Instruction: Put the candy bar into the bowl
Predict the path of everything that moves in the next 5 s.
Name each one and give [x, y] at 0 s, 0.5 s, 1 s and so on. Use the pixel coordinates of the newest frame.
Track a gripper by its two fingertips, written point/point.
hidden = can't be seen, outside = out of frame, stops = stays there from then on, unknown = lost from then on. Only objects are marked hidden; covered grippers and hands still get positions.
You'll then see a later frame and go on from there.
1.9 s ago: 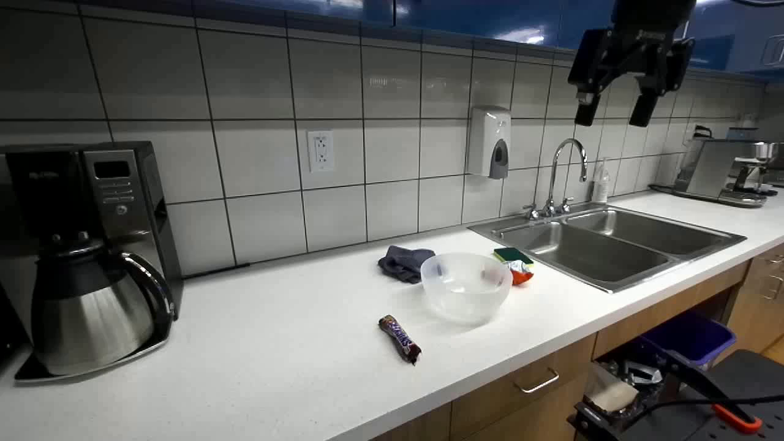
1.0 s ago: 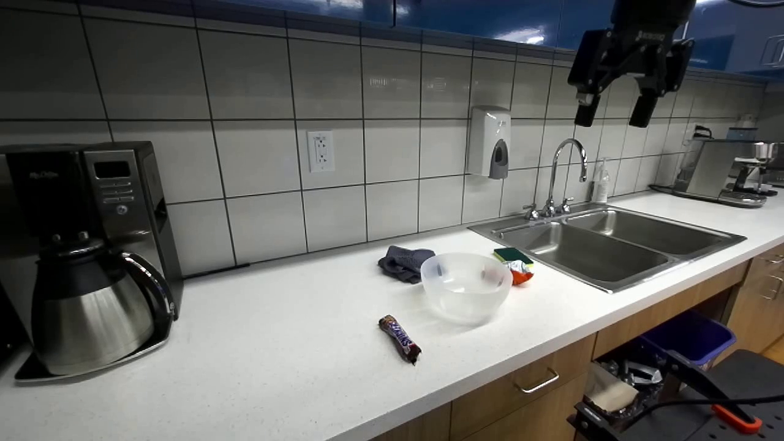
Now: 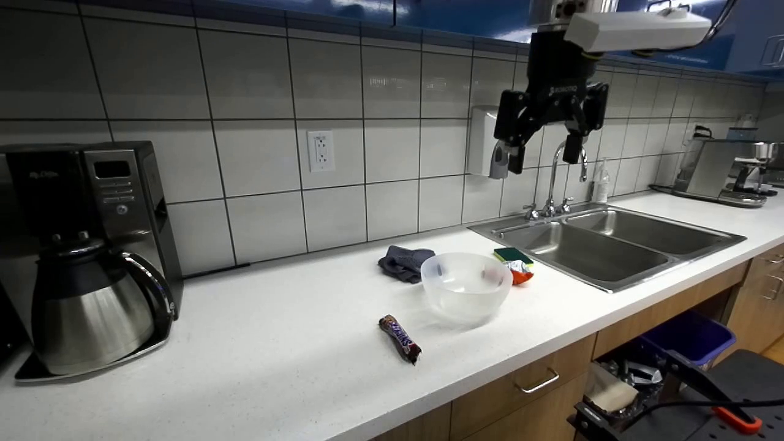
gripper: [567, 163]/[516, 172] [522, 184]/[478, 196] [483, 201]/[440, 215] [448, 224]/[403, 237] [435, 250]/[390, 265] [428, 273]/[384, 290] [417, 295]/[374, 313] [413, 310]/[369, 325] [415, 312]/[372, 327] [417, 314]/[374, 329] [426, 318]/[385, 332]

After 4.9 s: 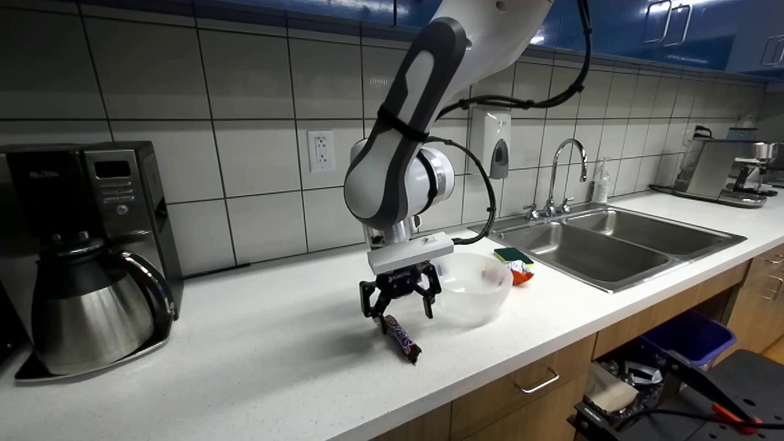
brown wrapped candy bar: [399, 339] [401, 338] [402, 338] [403, 337] [399, 331] [395, 322] [397, 304] [413, 287] [441, 273] [463, 266] [471, 272]
gripper: [426, 317]/[385, 331] [419, 319]/[380, 333] [413, 321]/[380, 333] [404, 325]/[391, 330] [402, 324]/[392, 327] [393, 313]/[384, 316] [394, 294]/[385, 296] [410, 275]/[401, 277] [445, 261]/[436, 263] [467, 255]/[458, 256] [481, 260]/[472, 260]

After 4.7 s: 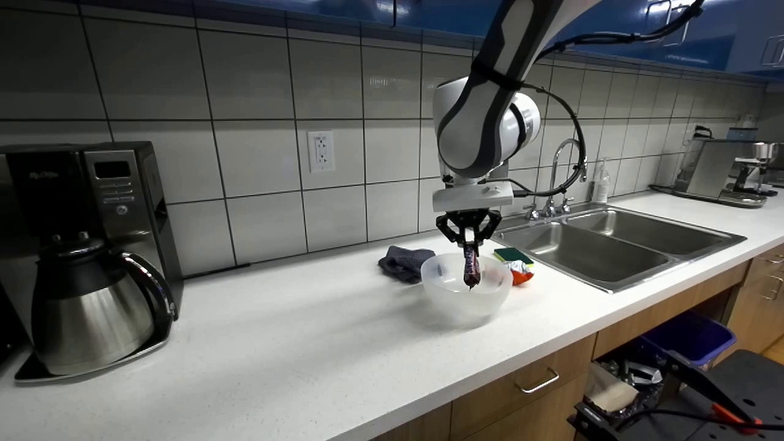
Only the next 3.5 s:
brown wrapped candy bar: [472, 265] [471, 279] [470, 292] [469, 295] stops
gripper: [476, 255]/[467, 256] [480, 267]/[471, 268] [477, 284]/[466, 285] [484, 283]/[452, 284] [476, 273]/[438, 275] [478, 260]/[439, 263] [478, 256]/[435, 260] [488, 264]/[442, 274]

